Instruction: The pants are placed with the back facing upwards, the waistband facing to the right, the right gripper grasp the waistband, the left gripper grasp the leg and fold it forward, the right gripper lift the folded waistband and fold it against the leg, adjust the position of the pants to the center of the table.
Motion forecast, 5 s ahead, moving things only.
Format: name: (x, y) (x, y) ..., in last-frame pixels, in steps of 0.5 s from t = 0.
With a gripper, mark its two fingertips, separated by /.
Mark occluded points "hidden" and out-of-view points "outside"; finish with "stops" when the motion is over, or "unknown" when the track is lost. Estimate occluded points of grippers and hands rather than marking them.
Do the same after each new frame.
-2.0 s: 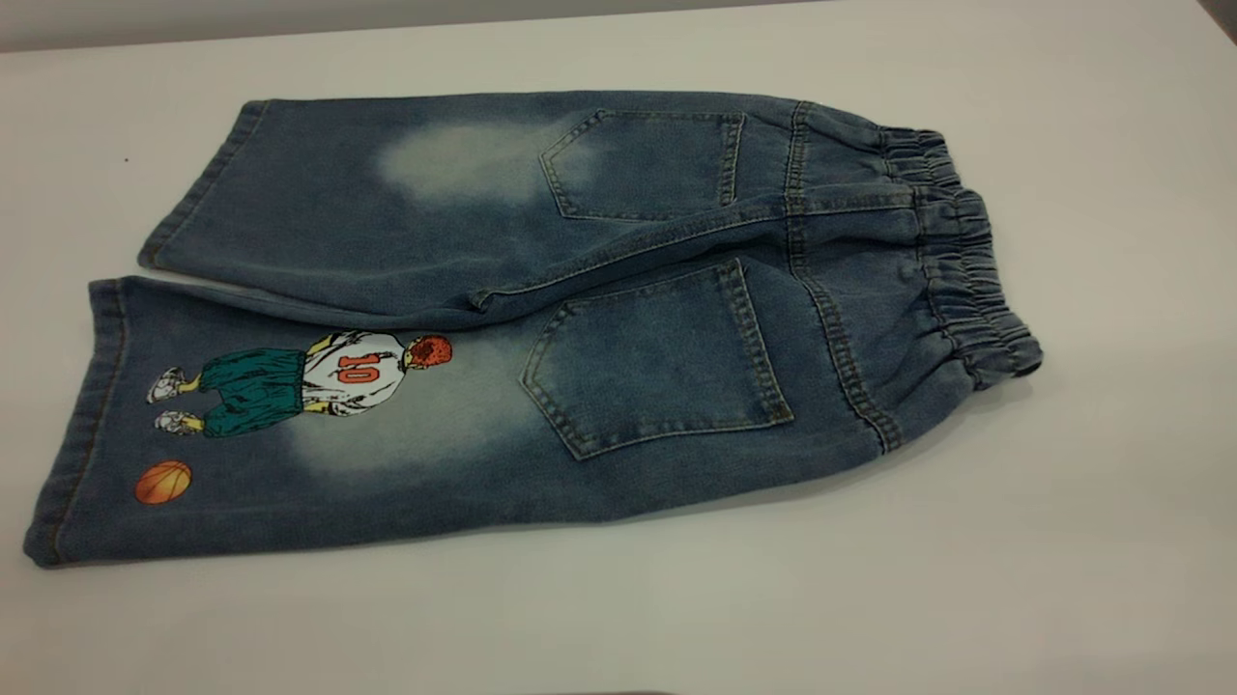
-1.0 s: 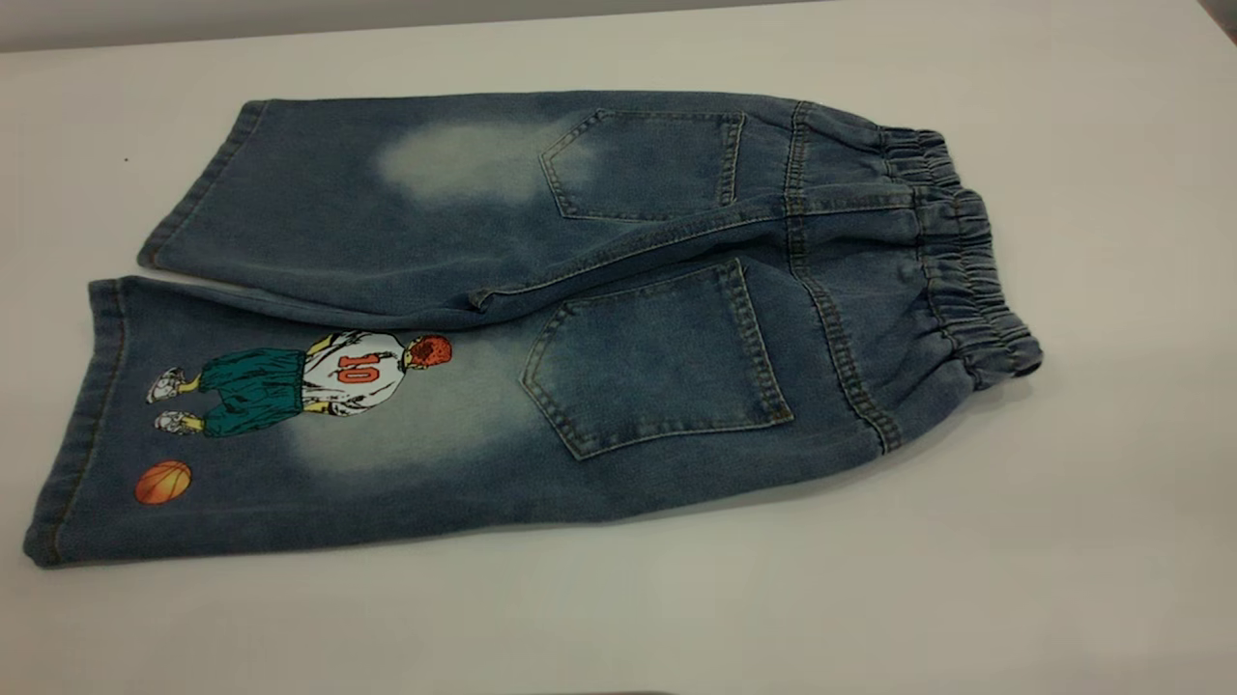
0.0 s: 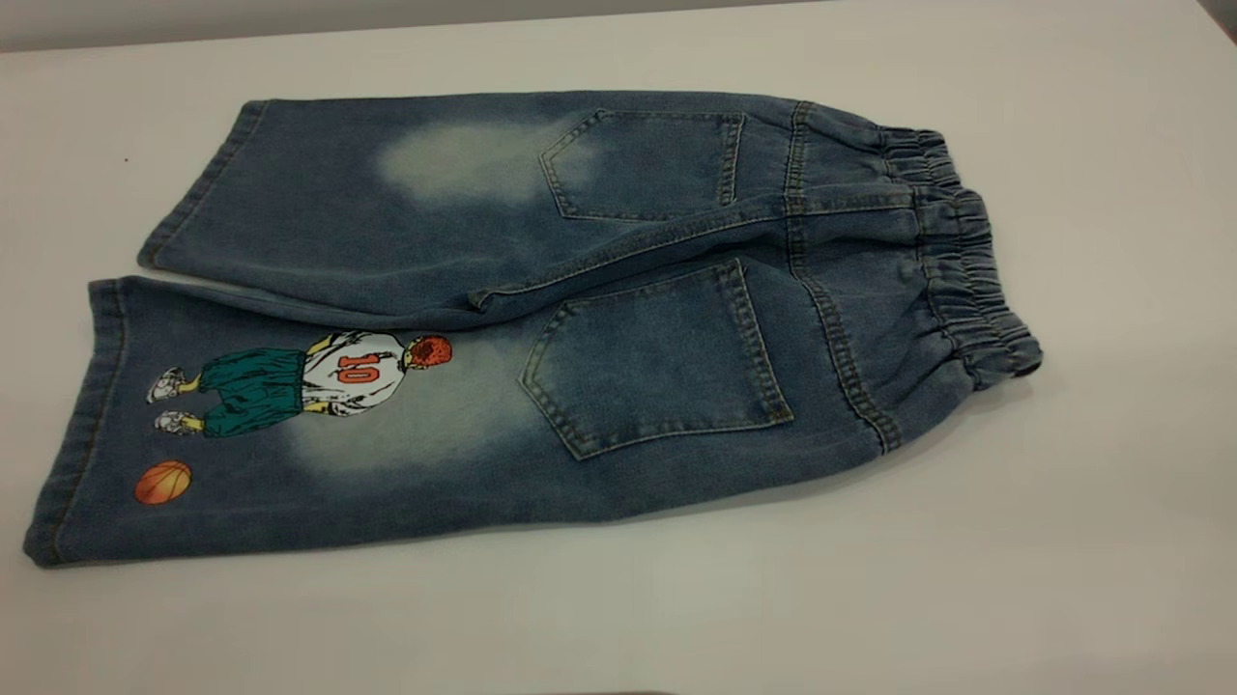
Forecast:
robot's left gripper: outside outside outside outside outside outside outside outside outside outside/(63, 476) outside/(99, 536)
robot's right gripper: outside outside outside (1225, 169)/outside (1021, 198)/(1106, 252) (977, 327)/(1057, 383) (940, 335)/(1009, 393) (975, 368)/(987, 377) (963, 320)/(967, 323) stops

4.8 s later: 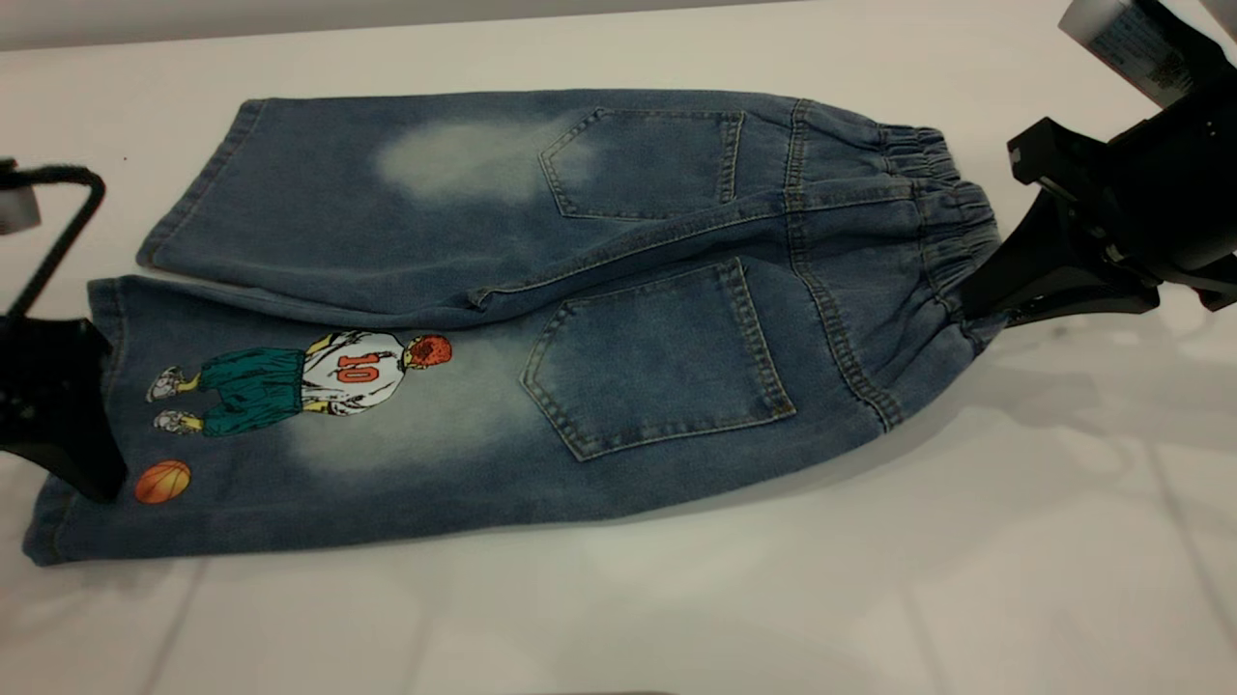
blue denim pants: (526, 311) (533, 308) (540, 305) (551, 293) (580, 243) (609, 192) (624, 171) (635, 168) (644, 162) stops
robot's left gripper: outside/(87, 507) (12, 581)/(115, 567) (58, 576)/(103, 568) (116, 462)/(122, 462) (103, 114)/(110, 113) (169, 86)/(176, 85) (219, 106)/(225, 105) (275, 83)/(281, 84) (299, 81)/(319, 86) (258, 33)/(323, 47) (264, 61)/(330, 77)
robot's right gripper: (968, 314)/(972, 317) (969, 315)/(973, 318) (969, 315)/(973, 318) (1004, 224)/(1008, 227) (1057, 83)/(1062, 86) (1042, 59)/(1047, 61) (987, 102)/(992, 104) (1017, 78)/(1022, 79) (999, 47)/(1041, 60) outside/(1073, 21) (1021, 84)/(1089, 135)

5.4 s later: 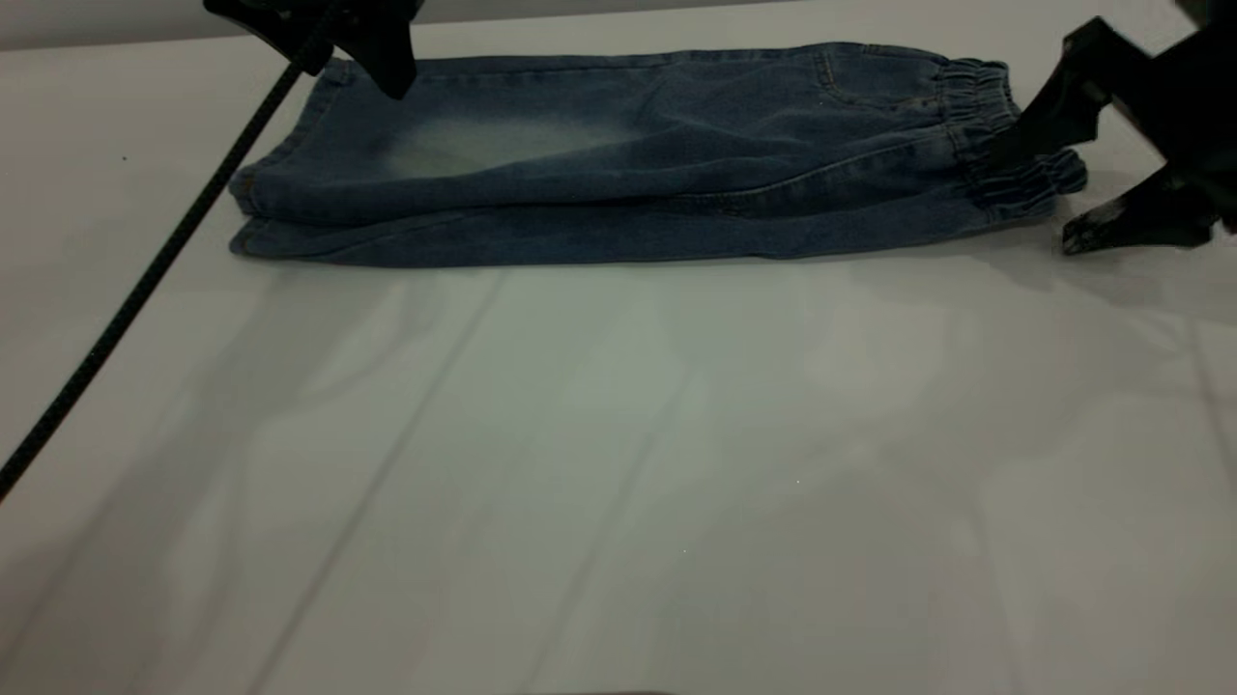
blue denim pants: (647, 158) (644, 155) (644, 152) (656, 148) (668, 144) (661, 148) (641, 155) (630, 163) (636, 172) (642, 181) (634, 188)
robot's left gripper: (334, 63)/(399, 82) (343, 65)/(409, 82) (401, 137)/(464, 147) (543, 153)/(601, 168) (637, 183)/(696, 203) (446, 64)/(506, 86) (421, 197)/(477, 216) (518, 211)/(572, 232) (443, 106)/(500, 132) outside outside
robot's right gripper: (991, 181)/(1050, 236) (955, 151)/(997, 211) (984, 182)/(990, 189) (1008, 39)/(1014, 45) outside outside outside outside outside (577, 31)/(586, 32) (488, 144)/(553, 156)

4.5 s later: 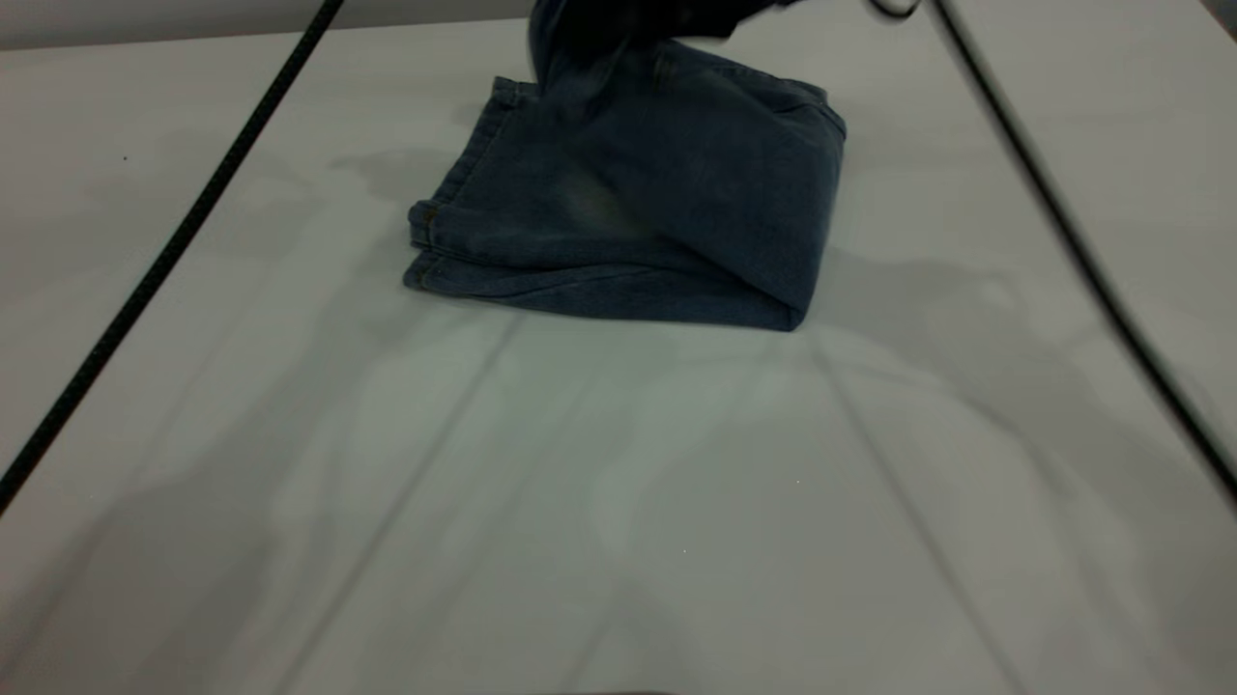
blue denim pants: (642, 181) (633, 188) (625, 195) (624, 202) (654, 209) stops
robot's left gripper: outside outside outside/(495, 5) (552, 166)/(547, 211) (603, 211)/(616, 257) (600, 206)/(623, 251) outside outside outside stops
robot's right gripper: (572, 38)/(582, 40) (485, 142)/(554, 155) outside/(779, 20) (865, 19)/(937, 33) (865, 20)/(938, 34) outside outside outside stops

